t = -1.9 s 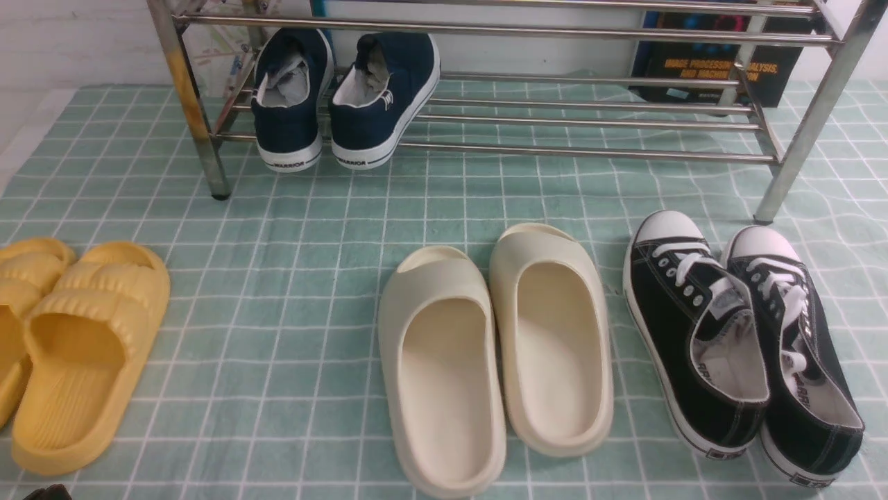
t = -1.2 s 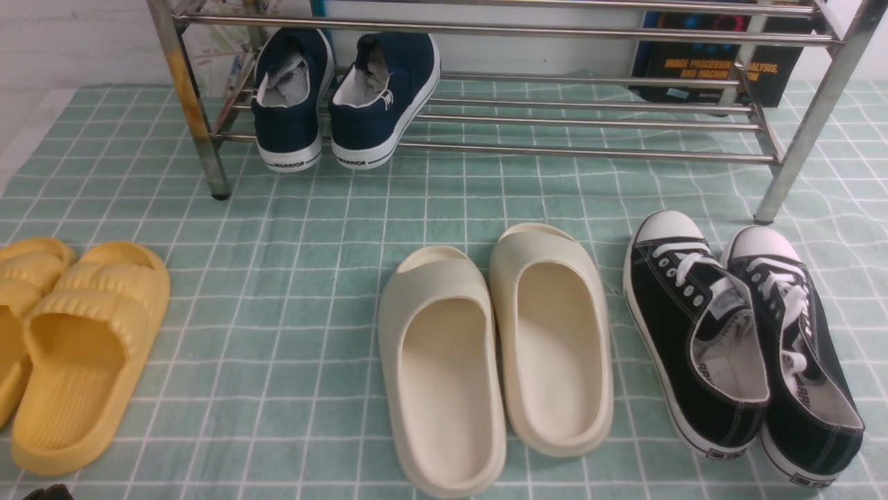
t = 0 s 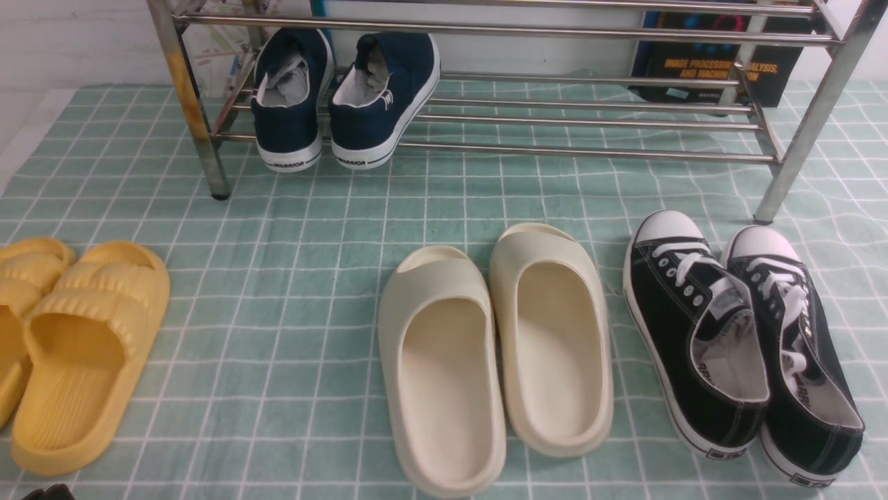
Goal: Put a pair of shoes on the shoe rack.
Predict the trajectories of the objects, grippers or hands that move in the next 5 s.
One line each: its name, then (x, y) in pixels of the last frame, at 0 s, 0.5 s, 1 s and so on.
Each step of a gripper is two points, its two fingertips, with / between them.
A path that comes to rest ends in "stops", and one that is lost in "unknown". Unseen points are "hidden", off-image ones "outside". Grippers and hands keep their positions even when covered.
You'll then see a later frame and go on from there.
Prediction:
black canvas sneaker: (697, 335) (697, 335) (697, 335) (692, 331) (713, 203) (709, 169) (704, 135) (699, 108) (652, 111) stops
robot's right gripper: outside (863, 393)/(870, 388) (687, 405)/(743, 370) (691, 413)/(695, 410) (712, 279)/(715, 278) (671, 192)/(673, 192) (670, 139)/(672, 139) (666, 140)/(668, 139) (624, 144)/(626, 143) (626, 136)/(644, 131) (651, 128)/(696, 120)

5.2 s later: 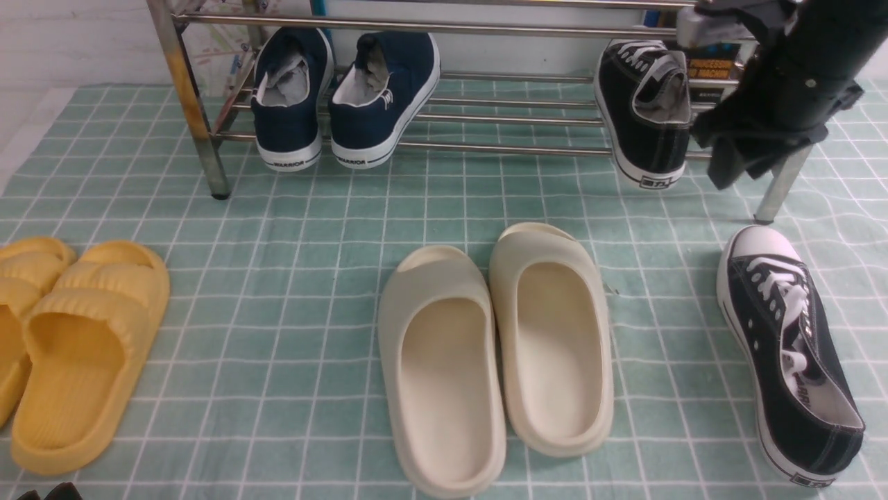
black canvas sneaker: (791, 356) (791, 356) (791, 356) (791, 356) (791, 356) (791, 356) (794, 344) (813, 246) (778, 168) (750, 131) (743, 119)
robot's right gripper: (707, 186)/(739, 177) (803, 184)/(803, 184) (783, 150)/(783, 150) (782, 158)/(787, 158) (769, 147)/(804, 146) (788, 393)/(831, 381) (764, 447)/(796, 439) (794, 330)/(797, 329) (761, 228)/(764, 227) (726, 183)/(729, 183) (702, 165)/(704, 165)

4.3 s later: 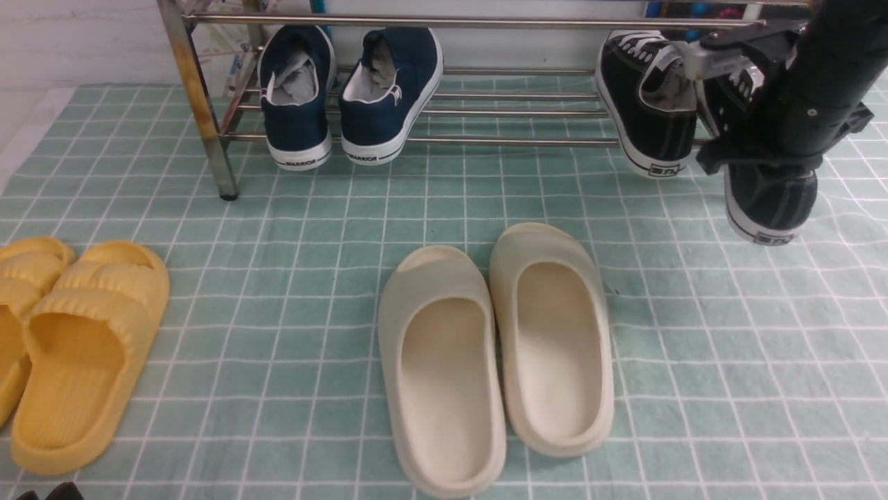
black canvas sneaker: (753, 136) (746, 124) (738, 112) (731, 98) stops
robot's right gripper: (735, 200)/(738, 199) (721, 162)/(723, 162) (712, 166)/(714, 165) (710, 149)/(713, 149) (707, 139)/(712, 137) (713, 125)/(763, 108) (809, 40)/(812, 39) outside outside outside outside

